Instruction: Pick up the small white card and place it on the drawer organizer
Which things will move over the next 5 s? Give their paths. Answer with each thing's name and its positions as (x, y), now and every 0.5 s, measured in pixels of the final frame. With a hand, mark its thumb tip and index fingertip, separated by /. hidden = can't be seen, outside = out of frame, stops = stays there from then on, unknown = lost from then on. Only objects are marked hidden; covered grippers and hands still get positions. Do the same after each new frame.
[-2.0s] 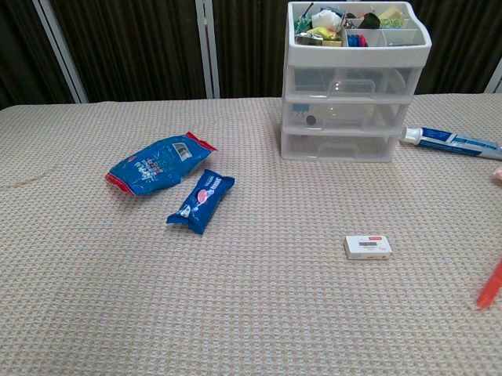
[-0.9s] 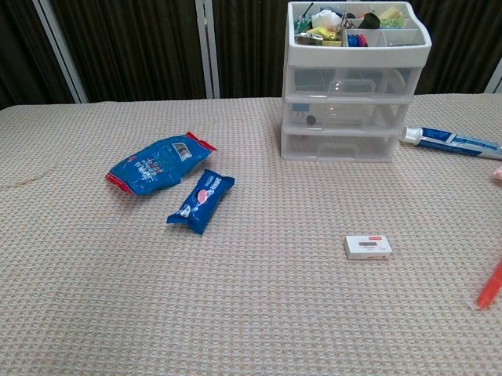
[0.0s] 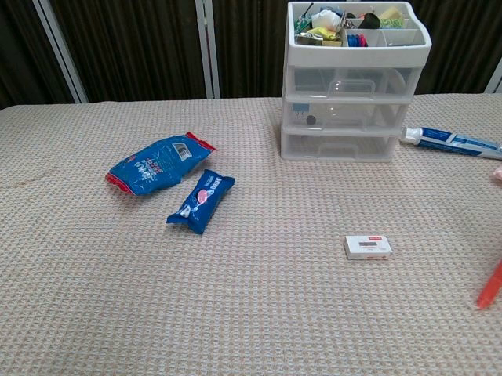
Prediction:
clear plastic drawer: (351, 81) (351, 81) (351, 81) (351, 81) (351, 81) (351, 81) (351, 81) (348, 81) (345, 82) (344, 86) (344, 89)
five-fingered robot hand: outside (424, 127)/(408, 103) (351, 96)/(347, 89) (306, 96)/(307, 92) (301, 98)/(304, 93) (314, 93)/(318, 89) (319, 89)/(323, 85) (318, 91)/(322, 86) (317, 92)/(321, 87) (324, 101)/(328, 95) (336, 95)/(340, 85)

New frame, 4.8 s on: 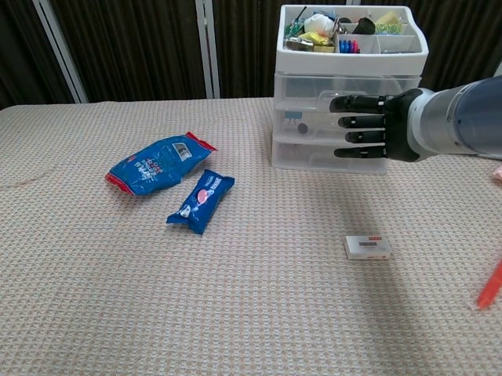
clear plastic drawer: (344, 89) (344, 89) (344, 89) (345, 90) (346, 94) (347, 98) (350, 102) stops
five-fingered robot hand: (330, 107)/(335, 101) (345, 77)/(348, 62) (358, 88)/(360, 69) (368, 96)/(370, 76) (370, 92)/(370, 81) (374, 95)/(373, 86) (387, 105)/(385, 95) (394, 128)/(392, 108) (388, 180)/(383, 141) (374, 232)/(367, 191) (363, 244)/(356, 204)

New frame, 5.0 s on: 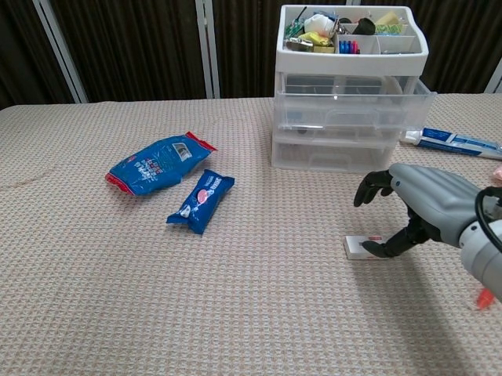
small white card box: (367, 248) (367, 248) (367, 248) (365, 229) (380, 189) (434, 53) (413, 40) (385, 82) (379, 107) stops
five-fingered robot hand: (363, 244)/(356, 204) (366, 255)/(358, 219) (373, 257)/(369, 228) (372, 242)/(370, 215) (387, 204)/(387, 177) (438, 74)/(441, 42) (417, 57)/(420, 28) (403, 58)/(406, 24) (410, 67)/(407, 11) (443, 139)/(402, 45) (428, 195)/(366, 121)

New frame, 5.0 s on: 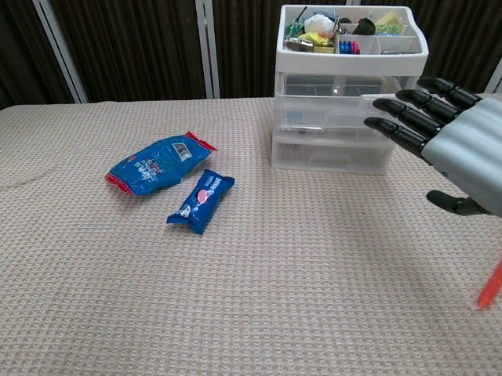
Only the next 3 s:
small white card box: (379, 108) (379, 108) (376, 102) (372, 95) (371, 90) stops
clear plastic drawer: (351, 105) (351, 105) (349, 100) (346, 94) (344, 89) stops
five-fingered robot hand: (428, 195)/(366, 121) (405, 197)/(343, 132) (389, 188)/(330, 126) (380, 175)/(323, 116) (377, 169)/(325, 112) (384, 178)/(331, 114) (459, 186)/(417, 84)

